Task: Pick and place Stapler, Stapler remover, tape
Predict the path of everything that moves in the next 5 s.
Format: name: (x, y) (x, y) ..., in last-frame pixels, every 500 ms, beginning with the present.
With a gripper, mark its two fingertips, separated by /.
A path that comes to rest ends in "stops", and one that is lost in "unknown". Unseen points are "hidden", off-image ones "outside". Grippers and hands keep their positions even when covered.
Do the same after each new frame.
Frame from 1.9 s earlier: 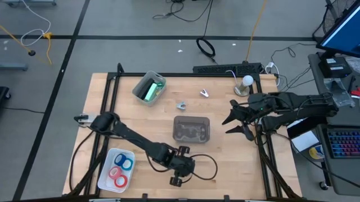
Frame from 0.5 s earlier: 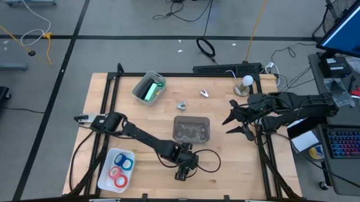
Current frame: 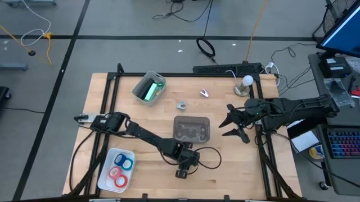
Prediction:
small teal stapler: hidden hidden (186, 137) hidden (158, 84) (160, 84) stops
robot's left gripper: (190, 164)/(189, 168) (188, 164)/(188, 167) (190, 147)/(190, 150) (168, 93)/(169, 95) (156, 74)/(157, 76) (159, 77)/(161, 78) (161, 80)/(163, 81) (160, 80)/(163, 81) (163, 75)/(166, 77) (153, 71)/(156, 74) (144, 70)/(147, 74)
robot's right gripper: (222, 135)/(219, 128) (221, 131)/(220, 124) (224, 124)/(224, 118) (222, 119)/(222, 113) (221, 119)/(222, 114) (221, 119)/(222, 114) (221, 119)/(222, 114) (221, 119)/(222, 114) (222, 117)/(222, 113) (220, 104)/(222, 100) (210, 94)/(213, 91)

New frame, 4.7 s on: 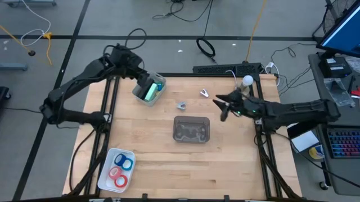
pale pink staple remover: (204, 93) (204, 93) (204, 93) (204, 93) (204, 93) (204, 93) (204, 93) (204, 93) (204, 93) (204, 99) (202, 113)
robot's left gripper: (147, 72)/(150, 75) (146, 71)/(148, 75) (150, 87)/(151, 91) (149, 92)/(151, 95) stops
robot's right gripper: (213, 100)/(216, 96) (208, 93)/(211, 91) (209, 83)/(212, 81) (207, 91)/(209, 89) (203, 88)/(207, 86) (203, 87)/(208, 85) (204, 91)/(208, 89) (203, 92)/(207, 91) (205, 92)/(206, 91) (205, 89)/(205, 89) (205, 106)/(205, 106)

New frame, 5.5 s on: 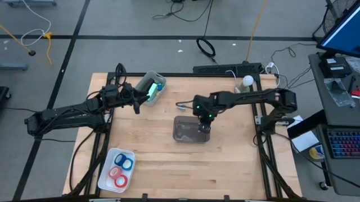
robot's right gripper: (201, 125)/(201, 125) (201, 128)/(201, 128) (201, 128)/(201, 127) (183, 103)/(183, 101) (183, 101)/(183, 98) (181, 103)/(181, 98) (182, 104)/(184, 99) (181, 105)/(182, 101) (181, 105)/(182, 104) stops

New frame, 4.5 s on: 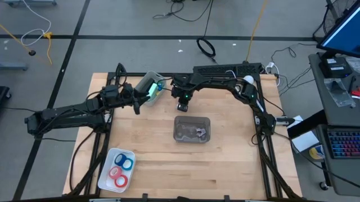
light blue staple remover: (181, 106) (182, 106) (183, 106) (184, 106) (184, 106) (184, 105) (185, 103) (186, 99) (185, 119) (186, 130) (187, 130)
robot's right gripper: (181, 104)/(181, 104) (181, 104)/(181, 104) (183, 101)/(183, 101) (187, 102)/(187, 99) (187, 105)/(188, 101) (185, 104)/(186, 103) (186, 103)/(186, 103) (188, 97)/(188, 97) (190, 113)/(190, 113) (185, 128)/(185, 128) (190, 125)/(190, 125)

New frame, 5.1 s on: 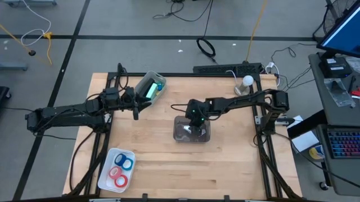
robot's left gripper: (151, 99)/(152, 103) (151, 99)/(152, 103) (151, 99)/(152, 103) (151, 109)/(150, 114) (145, 113)/(144, 118) (142, 115)/(141, 120) stops
robot's right gripper: (190, 125)/(190, 125) (188, 127)/(188, 127) (187, 127)/(187, 125) (201, 110)/(201, 107) (218, 109)/(219, 107) (223, 109)/(223, 107) (228, 109)/(228, 107) (224, 113)/(224, 112) (223, 120)/(223, 118) stops

